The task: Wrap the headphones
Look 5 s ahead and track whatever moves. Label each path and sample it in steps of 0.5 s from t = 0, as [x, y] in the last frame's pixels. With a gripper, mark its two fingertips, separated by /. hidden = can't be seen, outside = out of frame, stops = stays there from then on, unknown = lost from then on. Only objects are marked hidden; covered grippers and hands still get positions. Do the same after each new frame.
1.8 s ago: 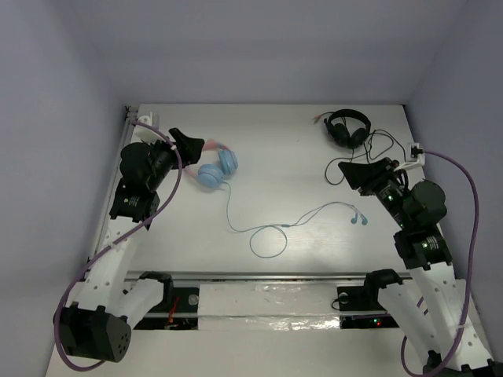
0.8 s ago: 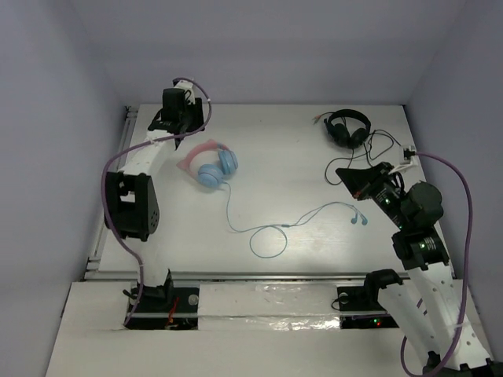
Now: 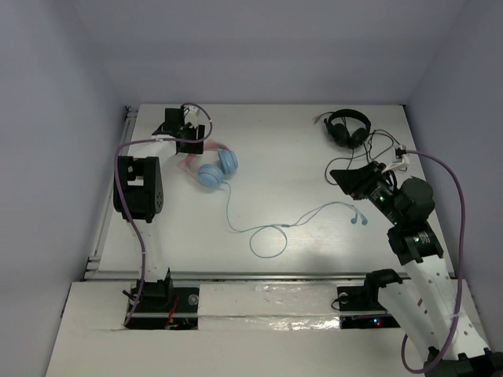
pink and blue cat-ear headphones: [211, 164] [211, 164] [218, 156] [226, 146] [235, 135] [243, 125] [247, 114] [250, 103] [251, 75] [251, 60] [247, 84]
light blue headphone cable: [283, 222] [283, 222] [285, 218] [289, 213] [292, 208] [296, 203] [298, 200] [299, 197] [302, 188] [300, 183] [300, 183]
robot's left gripper: [187, 149]/[202, 151] [189, 154]/[202, 156] [195, 153]/[198, 154] [192, 130]/[195, 130] [209, 125]/[213, 124] [218, 122]/[221, 122] [227, 112]/[230, 112] [226, 98]/[229, 98] [227, 67]/[230, 66] [227, 60]/[229, 59] [207, 78]/[211, 76]
robot's right gripper: [331, 171]/[334, 171] [330, 169]/[333, 169] [328, 167]/[331, 168] [307, 171]/[307, 171] [279, 180]/[287, 176] [270, 183]/[277, 175] [268, 177]/[276, 170] [271, 183]/[277, 177] [277, 180]/[284, 173] [276, 185]/[278, 183] [289, 180]/[289, 180]

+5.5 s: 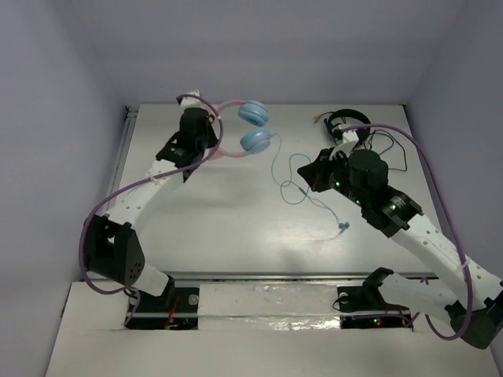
pink and blue cat-ear headphones: [241, 129] [260, 176] [279, 203] [288, 230] [286, 238] [296, 239] [300, 235] [289, 214] [298, 178] [284, 147] [273, 130]
light blue headphone cable: [301, 187] [307, 190] [306, 180] [307, 191] [315, 196] [321, 185] [322, 195] [320, 200] [308, 197] [300, 180] [291, 170]
robot's left gripper: [208, 133]/[212, 132] [230, 176]/[234, 176] [248, 194]/[252, 195] [261, 213]/[265, 215] [260, 228]/[263, 231] [264, 220]/[267, 223] [284, 216]/[287, 220] [256, 183]/[260, 187] [263, 155]/[267, 157] [260, 138]/[262, 138] [242, 113]/[244, 113]
robot's right gripper: [298, 169]/[298, 169] [299, 149]/[299, 149] [288, 127]/[288, 127] [292, 121]/[292, 121] [316, 118]/[316, 118] [322, 105]/[322, 105] [313, 139]/[313, 139] [309, 153]/[309, 153] [287, 173]/[287, 173] [273, 183]/[276, 181] [269, 195]/[273, 189]

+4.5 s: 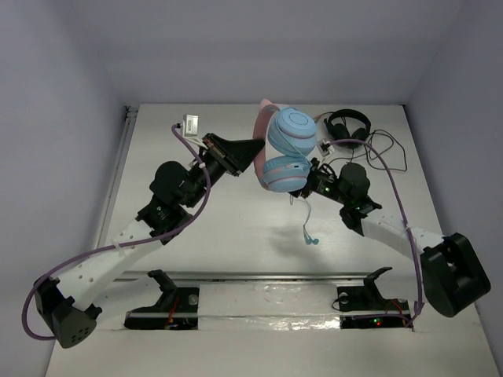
pink and blue cat-ear headphones: [285, 148] [273, 131] [264, 109] [252, 105] [245, 130] [243, 142] [237, 117] [237, 125] [244, 135] [248, 133] [248, 123]
light blue headphone cable: [301, 181] [291, 171] [283, 176] [275, 189] [281, 201] [290, 213] [291, 219] [274, 228] [273, 233] [275, 231] [279, 226]
robot's left gripper: [260, 139]/[262, 139] [244, 114]/[246, 114] [230, 104]/[233, 104] [209, 105]/[214, 103] [204, 128]/[208, 128] [205, 149]/[210, 148] [200, 122]/[205, 121] [194, 119]/[198, 118] [206, 132]/[211, 132] [209, 117]/[214, 118] [211, 116]/[216, 116]
robot's right gripper: [274, 183]/[277, 180] [269, 194]/[273, 188] [259, 211]/[260, 210] [258, 232]/[258, 232] [267, 226]/[267, 226] [269, 220]/[269, 220] [273, 241]/[277, 239] [287, 197]/[296, 192] [278, 175]/[297, 167] [282, 188]/[297, 180] [281, 174]/[292, 169]

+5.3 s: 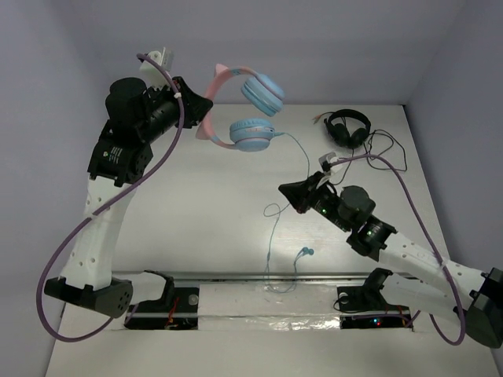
pink and blue cat-ear headphones: [244, 110] [233, 157] [265, 199] [276, 201] [278, 199] [276, 193] [278, 158] [268, 119] [248, 115] [242, 138] [252, 182]
light blue headphone cable: [285, 222] [293, 220] [286, 214] [288, 220] [285, 223] [279, 218] [280, 201] [272, 178] [262, 183] [262, 198] [272, 218]
robot's left gripper: [207, 101]/[211, 101] [201, 153]/[205, 152] [239, 192]/[243, 193] [254, 193]/[257, 195] [261, 180]/[263, 182] [261, 164]/[263, 167] [257, 132]/[259, 134] [230, 104]/[234, 105] [198, 107]/[203, 106] [192, 129]/[196, 129] [218, 171]/[222, 173]
robot's right gripper: [279, 185]/[279, 185] [314, 145]/[314, 145] [285, 130]/[285, 130] [288, 140]/[288, 140] [285, 154]/[287, 153] [264, 171]/[269, 166] [244, 193]/[247, 189] [238, 221]/[239, 219] [244, 243]/[244, 243] [251, 237]/[251, 237] [250, 208]/[250, 208]

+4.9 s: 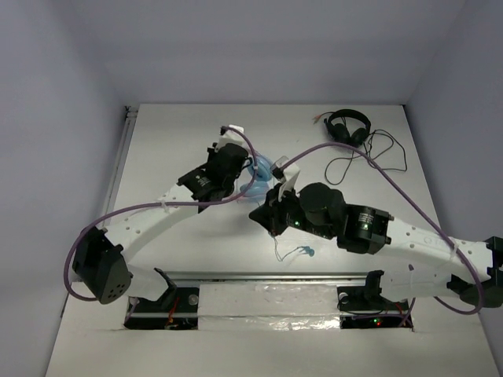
pink and blue cat-ear headphones: [248, 176] [255, 193] [259, 207] [266, 205] [276, 185] [275, 161] [275, 148] [274, 145] stops
light blue headphone cable: [270, 218] [276, 218] [281, 218] [284, 210] [284, 196] [281, 173] [278, 159] [277, 154] stops
robot's left gripper: [213, 162]/[217, 163] [217, 189]/[221, 190] [227, 196]/[231, 199] [236, 180]/[240, 183] [244, 159]/[247, 161] [240, 137]/[244, 139] [238, 127]/[242, 128] [237, 126]/[241, 127] [241, 127]/[245, 128] stops
robot's right gripper: [249, 214]/[249, 214] [272, 184]/[272, 184] [285, 173]/[285, 173] [288, 179]/[288, 179] [270, 191]/[275, 188] [266, 205]/[271, 202] [263, 210]/[270, 207] [266, 212]/[271, 210] [276, 201]/[285, 200] [278, 202]/[288, 201] [268, 202]/[278, 201]

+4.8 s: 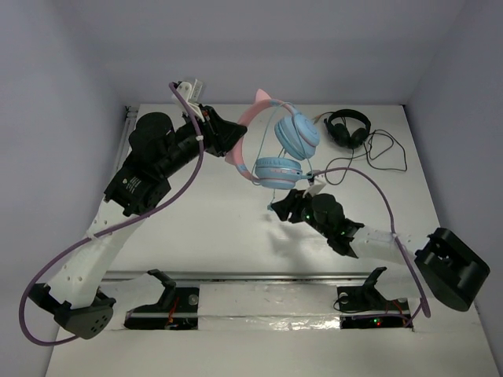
pink and blue cat-ear headphones: [277, 143] [276, 141] [259, 113] [256, 160] [252, 207] [270, 230] [280, 235] [283, 249] [283, 257] [281, 232] [278, 193]
light blue headphone cable: [280, 152] [280, 151] [266, 144] [264, 179] [263, 214] [280, 229] [287, 233] [287, 243] [285, 252] [284, 234] [282, 200]
robot's left gripper: [242, 125]/[246, 126] [240, 123]/[244, 124] [219, 108]/[224, 107] [202, 130]/[207, 129] [222, 199]/[226, 199] [241, 216]/[245, 217] [245, 217]/[249, 219] [258, 234]/[261, 236] [259, 232]/[262, 235] [255, 209]/[259, 211] [244, 174]/[248, 175]
robot's right gripper: [272, 204]/[282, 203] [269, 201]/[272, 200] [251, 229]/[251, 229] [233, 251]/[233, 251] [250, 226]/[250, 226] [271, 196]/[271, 196] [283, 187]/[283, 187] [293, 163]/[293, 163] [308, 167]/[308, 167] [304, 188]/[304, 188] [289, 198]/[289, 198]

